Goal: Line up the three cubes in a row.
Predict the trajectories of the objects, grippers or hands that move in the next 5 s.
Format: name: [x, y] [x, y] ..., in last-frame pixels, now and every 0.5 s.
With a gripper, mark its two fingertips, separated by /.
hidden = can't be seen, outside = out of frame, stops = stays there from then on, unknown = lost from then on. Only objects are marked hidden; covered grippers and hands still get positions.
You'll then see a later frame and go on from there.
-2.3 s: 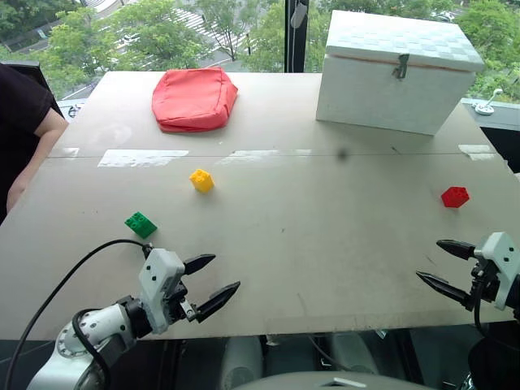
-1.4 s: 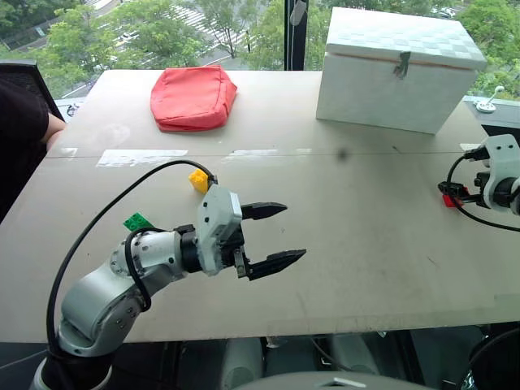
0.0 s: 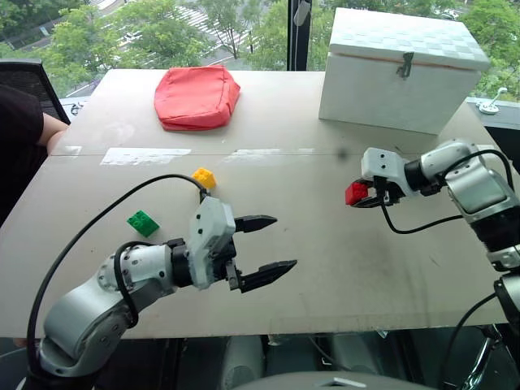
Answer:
red cube: [357, 194] [348, 203] [342, 209] [338, 214] [338, 214] [338, 214] [339, 214] [343, 214] stops
green cube: [141, 225] [141, 225] [141, 225] [141, 225] [141, 225] [141, 225] [144, 223] [154, 217] [179, 204] [262, 206] [297, 211]
yellow cube: [201, 180] [201, 180] [201, 180] [201, 180] [201, 180] [201, 180] [203, 180] [208, 176] [212, 174] hidden [212, 174]
left gripper: [278, 219]/[297, 261] [265, 228]/[285, 268] [258, 230]/[278, 269] [249, 231]/[270, 269] [186, 183]/[219, 197] [160, 185]/[192, 195] [139, 201]/[168, 212] [151, 205]/[171, 216] [176, 200]/[190, 214] [262, 200]/[269, 216] [298, 205]/[301, 221]
right gripper: [352, 185]/[350, 206] [343, 191]/[344, 215] [335, 194]/[339, 222] [329, 192]/[334, 225] [341, 168]/[339, 212] [349, 185]/[339, 233] [348, 196]/[336, 249] [348, 204]/[335, 256] [354, 206]/[338, 256] [385, 221]/[366, 265] [405, 232]/[384, 273]

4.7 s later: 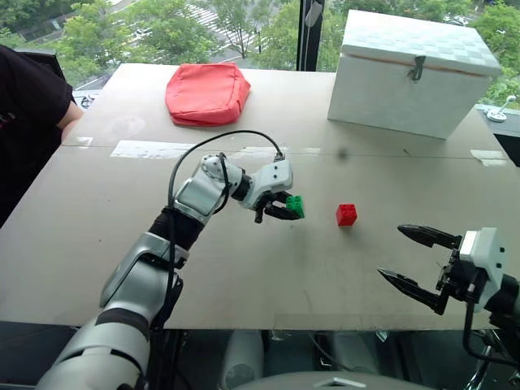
green cube: [295, 206] [298, 214] stops
yellow cube: hidden [212, 174] [212, 174] [212, 174] [212, 174] [212, 174] [215, 176] [219, 180] [231, 201] [240, 213] [238, 214]
left gripper: [296, 201]/[301, 217] [299, 207]/[301, 223] [301, 208]/[304, 225] [303, 203]/[304, 232] [274, 200]/[282, 230] [196, 162]/[223, 174] [202, 165]/[222, 178] [218, 176]/[230, 189] [231, 196]/[239, 212] [242, 206]/[245, 224] [225, 212]/[232, 235]
right gripper: [397, 227]/[377, 269] [409, 236]/[388, 275] [409, 235]/[388, 275] [409, 232]/[387, 271] [395, 222]/[375, 262] [379, 214]/[362, 256] [381, 217]/[363, 260] [383, 221]/[365, 264] [383, 222]/[365, 265] [382, 225]/[366, 269] [392, 226]/[376, 268]

